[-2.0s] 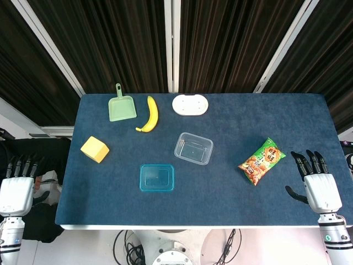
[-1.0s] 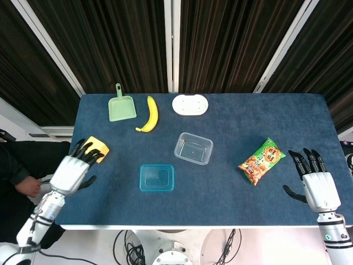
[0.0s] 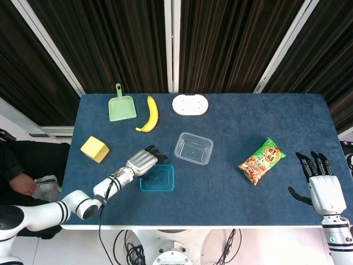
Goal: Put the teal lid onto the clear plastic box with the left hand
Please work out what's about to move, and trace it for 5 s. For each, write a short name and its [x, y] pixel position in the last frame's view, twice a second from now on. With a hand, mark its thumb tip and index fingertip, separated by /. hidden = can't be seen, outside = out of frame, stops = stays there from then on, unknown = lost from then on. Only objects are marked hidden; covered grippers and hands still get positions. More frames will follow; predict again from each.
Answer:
teal plastic lid: [157, 178] [157, 185] [155, 192] [155, 192] [155, 192] [155, 192] [156, 192] [169, 170] [186, 155] [194, 150] [195, 149]
left robot hand: [153, 175]/[167, 158] [155, 185]/[172, 168] [151, 194]/[172, 174] [150, 197]/[167, 179] [151, 197]/[166, 178] [153, 195]/[166, 178] [154, 192]/[165, 178] [166, 170]/[177, 155] [182, 154]/[193, 140] [192, 148]/[202, 136] [195, 148]/[203, 136]
right robot hand: [288, 188]/[296, 153] [291, 189]/[298, 154] [290, 189]/[298, 155] [290, 190]/[297, 155] [290, 190]/[297, 156] [290, 190]/[298, 156] [291, 190]/[299, 156] [292, 191]/[300, 156] [294, 191]/[303, 157] [296, 191]/[306, 156] [297, 191]/[308, 157]

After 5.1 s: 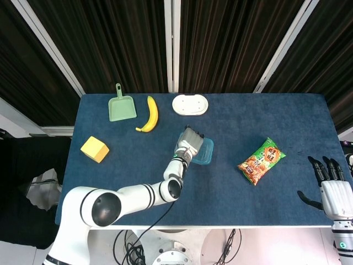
left robot hand: [196, 147]/[204, 136] [197, 147]/[205, 137] [198, 147]/[205, 136] [199, 147]/[206, 137] [199, 148]/[205, 137] [198, 149]/[204, 137] [195, 151]/[200, 140] [193, 154]/[198, 143] [195, 158]/[201, 149] [187, 162]/[192, 152] [188, 163]/[194, 154]

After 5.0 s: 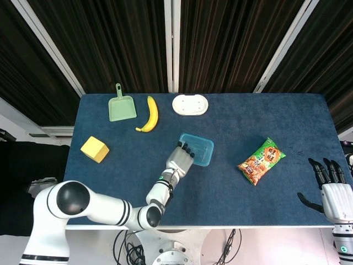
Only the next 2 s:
left robot hand: [188, 163]/[194, 154] [201, 171]/[210, 160] [200, 172]/[208, 161] [195, 164]/[203, 153] [152, 153]/[159, 128]

